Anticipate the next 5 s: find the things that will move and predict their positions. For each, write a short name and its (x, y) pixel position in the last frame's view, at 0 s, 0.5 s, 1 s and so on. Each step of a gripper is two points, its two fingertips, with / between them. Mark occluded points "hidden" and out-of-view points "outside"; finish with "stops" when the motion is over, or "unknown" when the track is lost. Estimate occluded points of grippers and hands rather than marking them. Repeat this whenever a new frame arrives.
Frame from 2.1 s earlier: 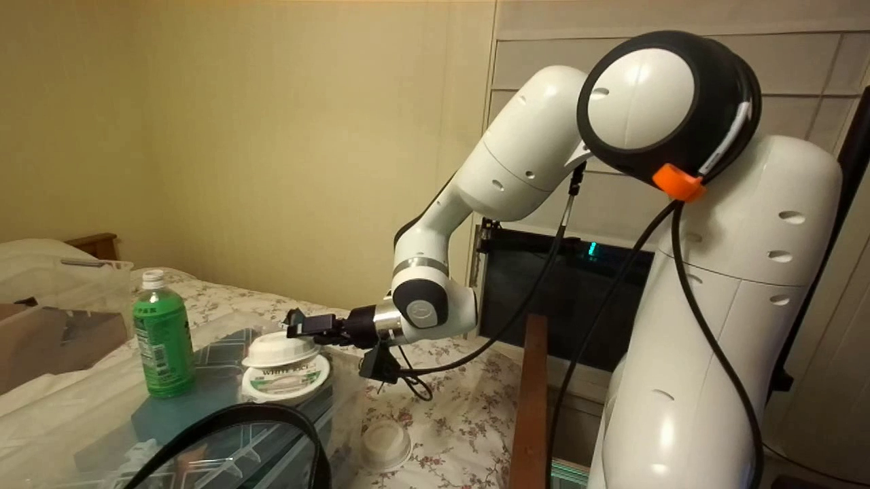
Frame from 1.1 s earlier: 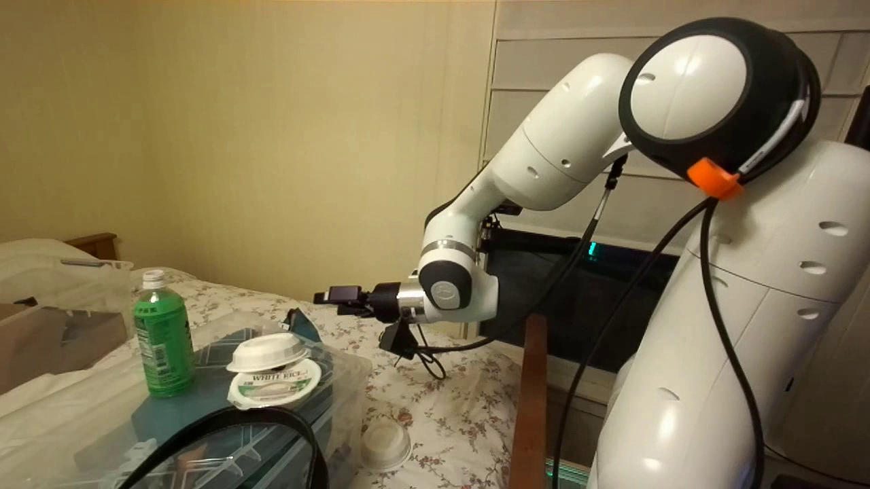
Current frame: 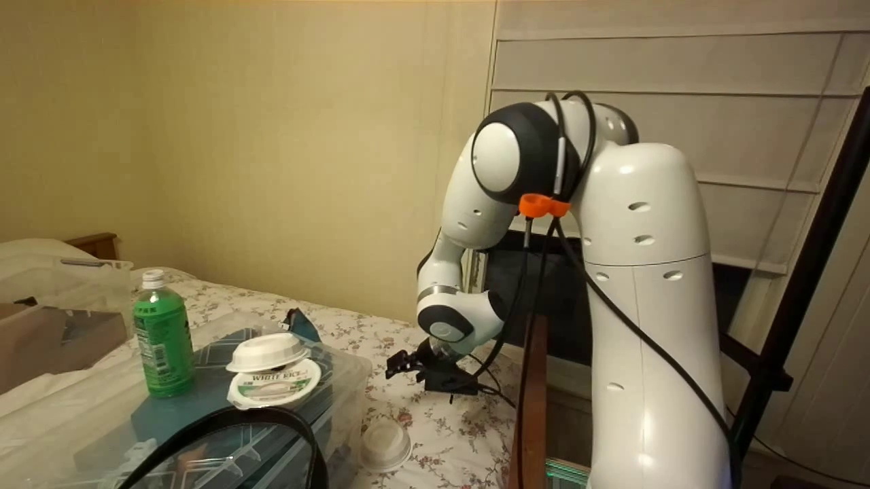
white plastic rice bowl: (385, 446) (385, 446) (385, 446) (385, 446) (385, 446) (385, 446) (383, 446) (381, 446) (378, 447) (379, 443) (389, 425)
gripper: (417, 379)/(389, 376) (430, 417)/(400, 418) (436, 434)/(406, 434) (422, 438)/(391, 431) (421, 441)/(391, 430) (416, 449)/(387, 435) (411, 450)/(383, 435) (405, 454)/(377, 440) (399, 453)/(371, 437) (391, 455)/(364, 438) (381, 448)/(367, 439)

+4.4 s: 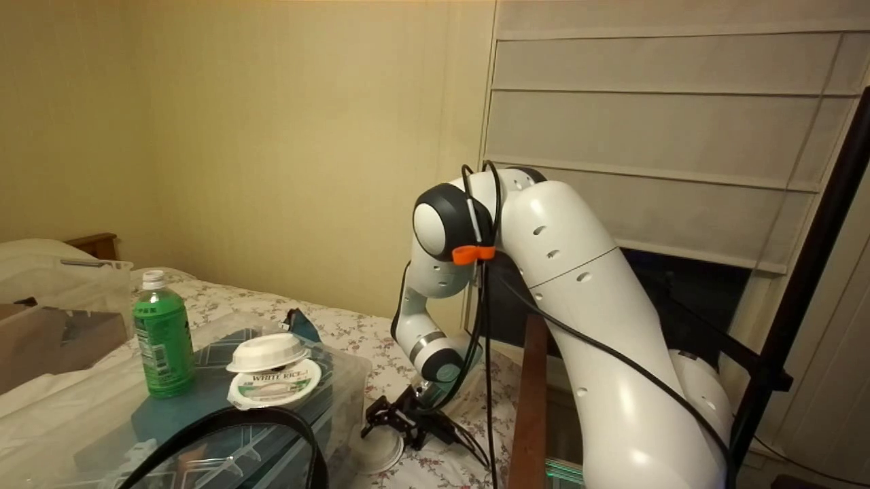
white plastic rice bowl: (377, 447) (387, 429) (398, 411) (407, 391) (390, 348) (370, 309) (318, 326) (266, 347) (218, 424) (178, 474) (174, 474)
gripper: (393, 455)/(365, 438) (383, 451)/(366, 441) (387, 427)/(377, 421) (405, 390)/(398, 384) (403, 346)/(396, 340) (369, 308)/(363, 303) (315, 272)/(311, 264) (261, 354)/(256, 343) (215, 471)/(204, 461) (171, 487)/(156, 472) outside/(154, 472)

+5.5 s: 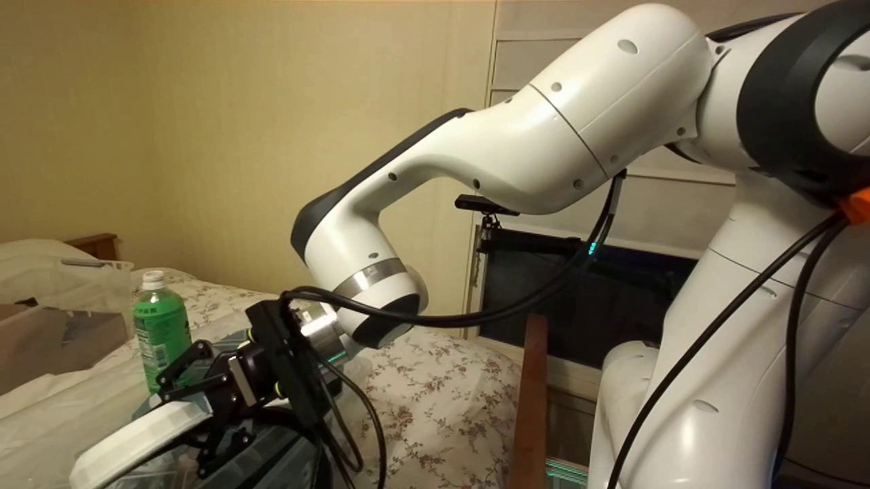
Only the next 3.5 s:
white plastic rice bowl: (140, 444) (115, 402) (111, 414) (128, 427) (128, 447) (121, 458) stops
black belt: (217, 469) (212, 471) (212, 471) (217, 470) (227, 473) (253, 469) (268, 475) (284, 482)
gripper: (142, 457)/(132, 434) (116, 411)/(112, 387) (105, 417)/(104, 393) (147, 416)/(142, 391) (155, 447)/(136, 395) (170, 425)/(129, 378) (176, 412)/(109, 391) (192, 403)/(114, 419)

